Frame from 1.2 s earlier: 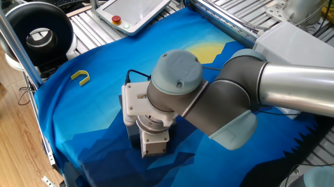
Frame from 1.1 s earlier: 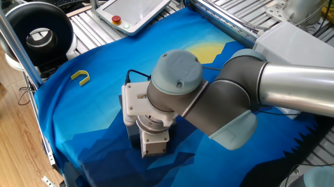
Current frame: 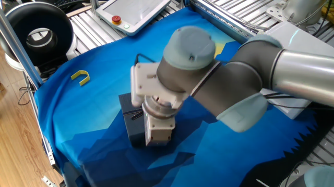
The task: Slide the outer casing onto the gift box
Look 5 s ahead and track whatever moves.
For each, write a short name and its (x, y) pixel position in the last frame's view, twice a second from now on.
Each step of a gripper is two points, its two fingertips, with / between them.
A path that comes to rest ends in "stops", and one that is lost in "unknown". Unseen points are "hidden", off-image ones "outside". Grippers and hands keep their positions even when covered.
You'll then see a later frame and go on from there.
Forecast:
gripper: (148, 130)/(147, 128) (153, 120)/(154, 117) (162, 123)/(163, 120) (165, 125)/(165, 123) (153, 114)/(153, 112) (146, 113)/(147, 111) (147, 114)/(148, 112) (148, 112)/(149, 110) (140, 94)/(141, 93) (137, 90)/(138, 89) (136, 87)/(137, 86)

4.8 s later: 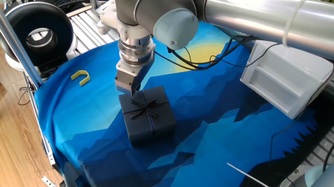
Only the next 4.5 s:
gripper: (137, 88)/(138, 86) (135, 87)/(136, 86) (137, 91)/(138, 89) (139, 93)/(139, 91) (139, 93)/(139, 92) (139, 94)/(139, 93) (138, 96)/(138, 94) (140, 93)/(140, 91) (144, 82)/(145, 80) (154, 76)/(155, 75)

